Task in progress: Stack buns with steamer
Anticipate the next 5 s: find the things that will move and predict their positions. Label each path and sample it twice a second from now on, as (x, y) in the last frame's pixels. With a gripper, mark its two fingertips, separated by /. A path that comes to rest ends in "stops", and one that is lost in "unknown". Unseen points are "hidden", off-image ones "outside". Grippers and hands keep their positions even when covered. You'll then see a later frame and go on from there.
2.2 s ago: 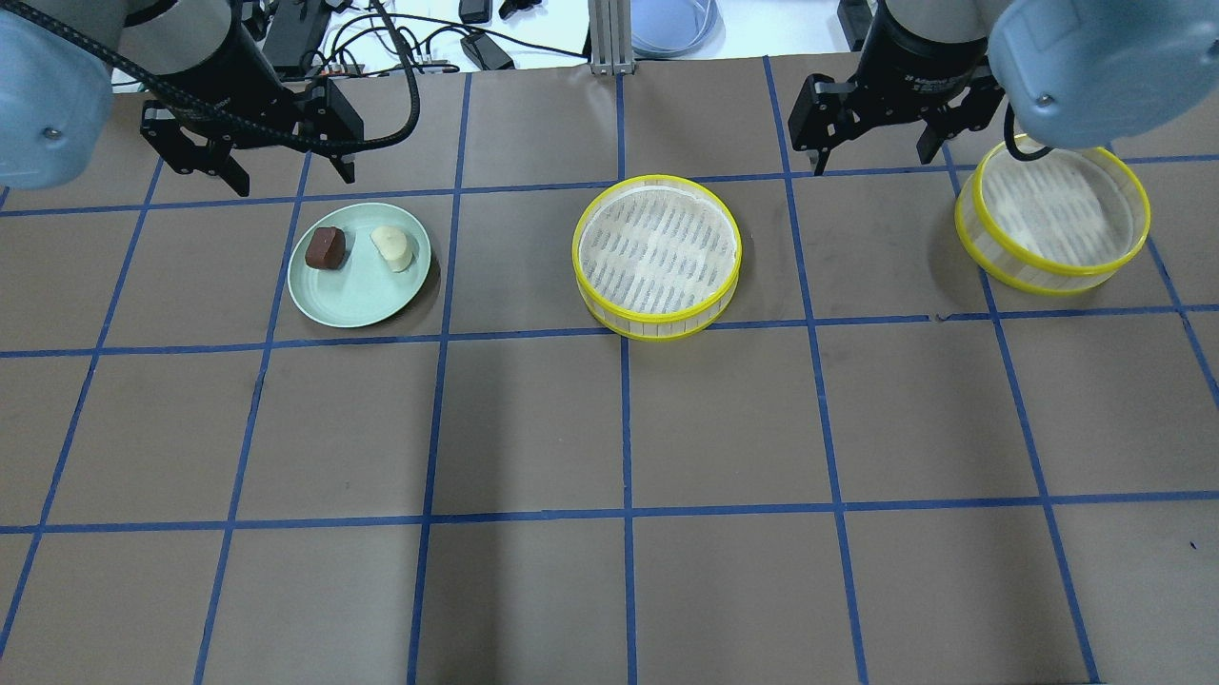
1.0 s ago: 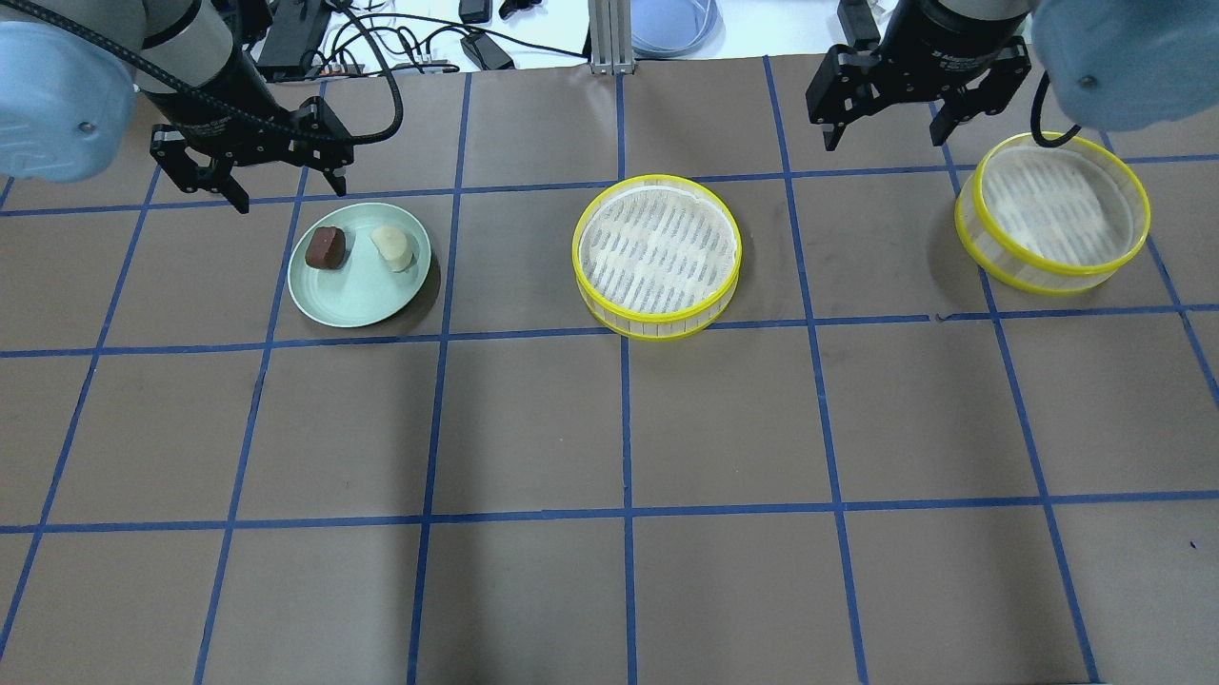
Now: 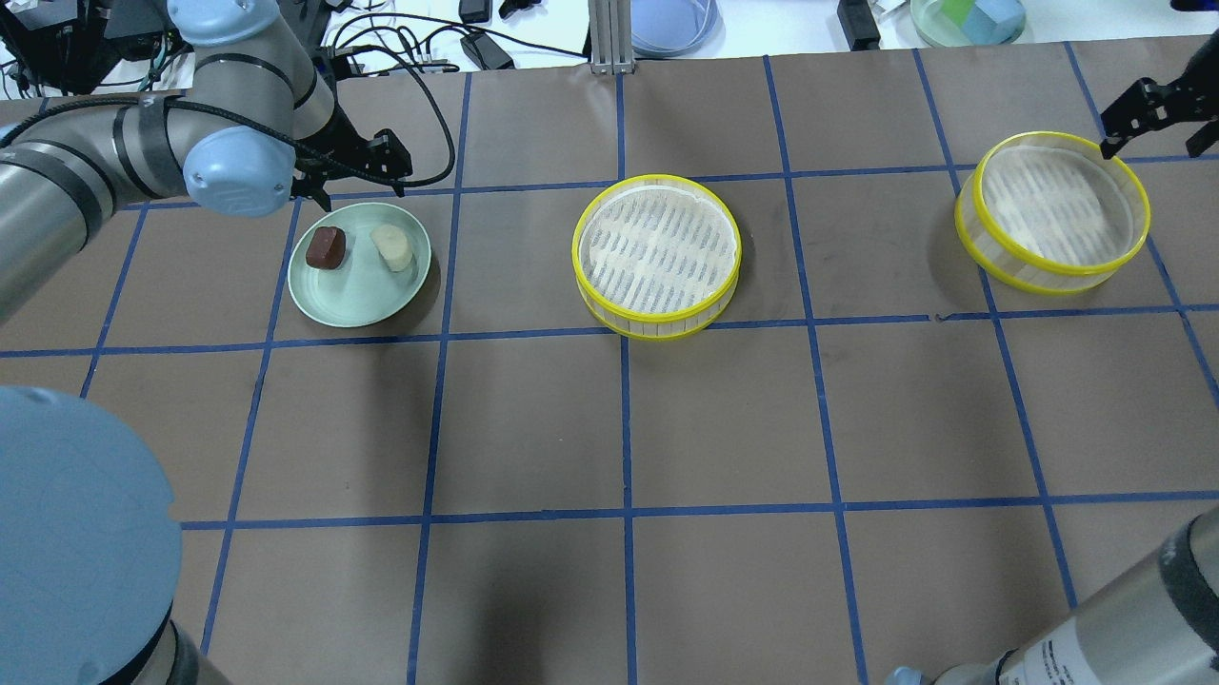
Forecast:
white bun: (392, 245) (390, 246) (387, 246) (390, 221) (466, 223) (549, 227) (600, 234) (603, 240) stops
yellow-rimmed steamer basket: (1051, 213) (1051, 213) (1051, 213) (1051, 213) (1057, 210) (1063, 206) (1061, 196) (1032, 175) (943, 165) (826, 170) (716, 178)
robot's left gripper: (329, 204)/(396, 190) (358, 235)/(418, 222) (367, 248)/(406, 239) (383, 220)/(393, 217) (466, 166)/(472, 162) (573, 188)/(578, 184) (597, 233)/(603, 230) (581, 247)/(613, 225) (558, 240)/(613, 203) (440, 202)/(500, 175) (316, 211)/(379, 202)
robot's right gripper: (1104, 151)/(1184, 150) (1116, 186)/(1186, 185) (1114, 202)/(1177, 201) (1116, 214)/(1156, 213) (1124, 219)/(1139, 219) (1141, 209)/(1148, 209) (1152, 199)/(1159, 199) (1124, 169)/(1132, 169) (1056, 156)/(1064, 156) (952, 160)/(959, 160) (805, 187)/(812, 188)

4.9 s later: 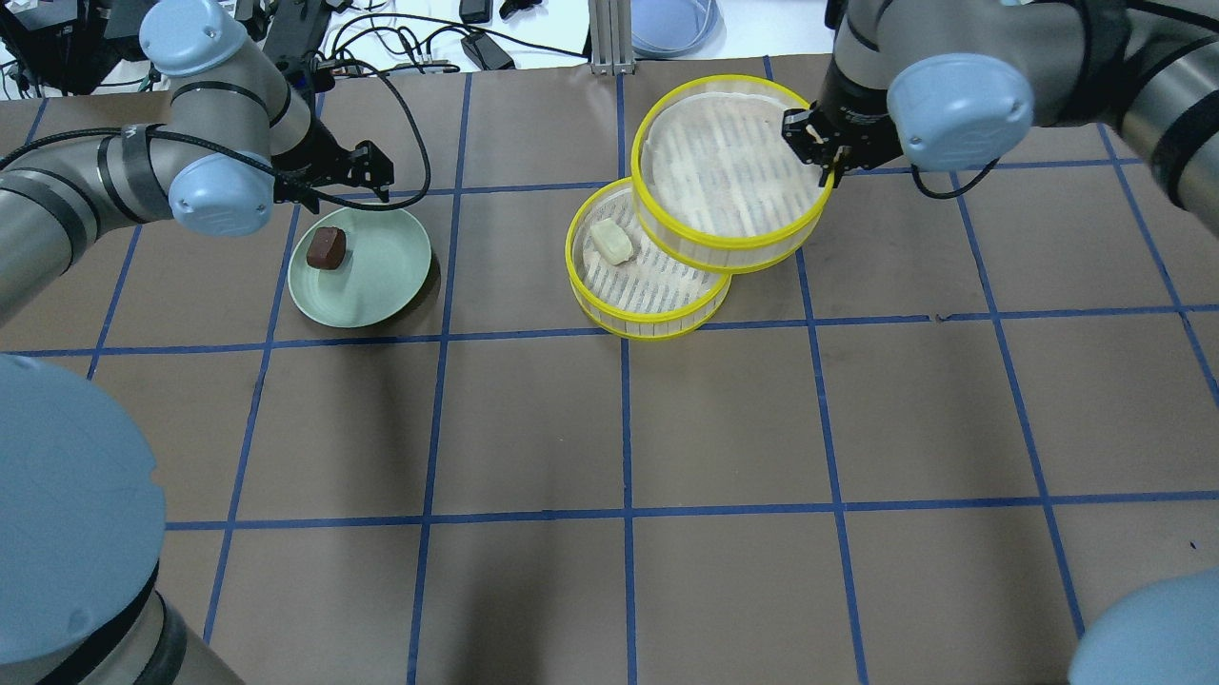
brown bun: (326, 247) (326, 247) (326, 247) (323, 245) (312, 223) (308, 203) (314, 195) (329, 195) (355, 192) (405, 181) (516, 176)
yellow-rimmed steamer basket: (729, 173) (674, 198) (649, 219) (649, 229) stops
robot's left gripper: (328, 206)/(391, 194) (292, 230)/(355, 233) (298, 251)/(357, 255) (321, 257)/(341, 258) (315, 230)/(325, 230) (306, 203)/(313, 204) (315, 196)/(321, 195) (330, 200)/(337, 200) (350, 203)/(357, 202) (395, 180)/(402, 178) (510, 176)/(517, 173)
robot's right gripper: (825, 181)/(832, 182) (752, 216)/(759, 218) (736, 231)/(743, 233) (736, 247)/(743, 249) (734, 240)/(741, 241) (734, 238)/(740, 240) (734, 240)/(740, 242) (734, 242)/(740, 244) (726, 239)/(747, 244) (718, 196)/(783, 212) (816, 190)/(911, 199)

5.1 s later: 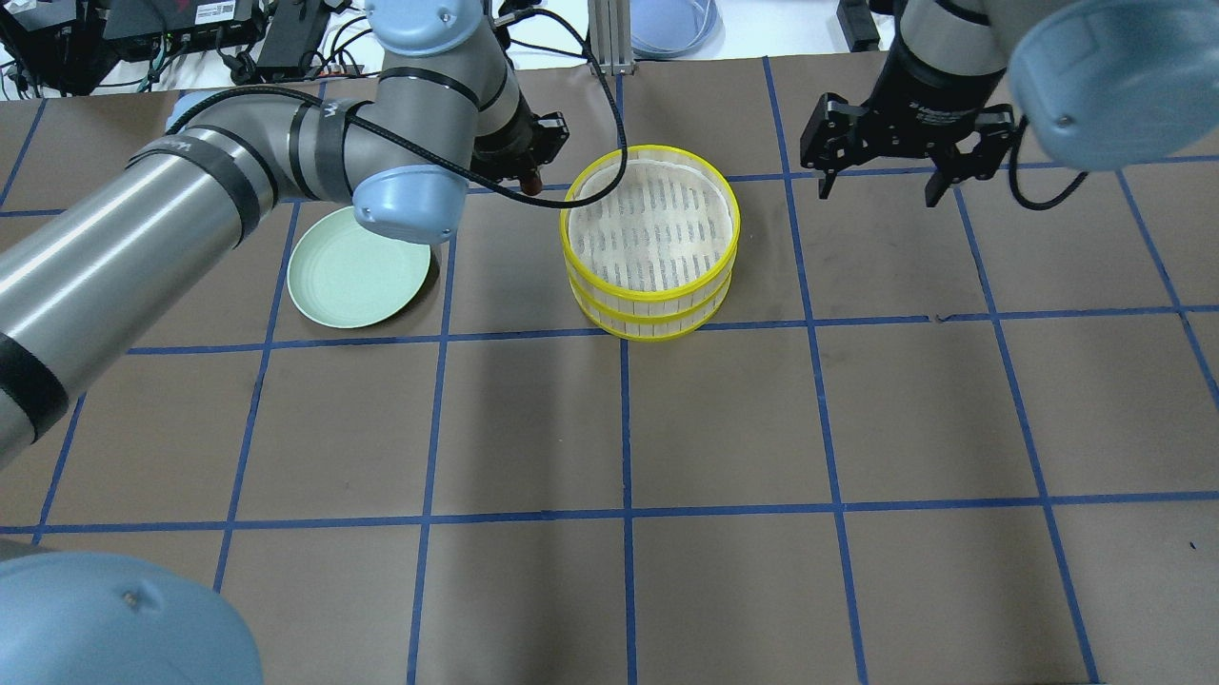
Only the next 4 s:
brown bun: (528, 175) (557, 196) (586, 217) (615, 238) stops
robot's left gripper: (522, 178)/(529, 175) (582, 206)/(589, 202) (587, 227)/(598, 220) (567, 243)/(617, 212) (519, 226)/(582, 191) (362, 193)/(435, 172) (241, 180)/(330, 165) (233, 190)/(328, 175) (243, 195)/(337, 181)
robot's right gripper: (826, 191)/(922, 199) (855, 196)/(960, 195) (840, 156)/(942, 156) (833, 141)/(935, 139) (815, 149)/(917, 142) (816, 158)/(918, 150) stops

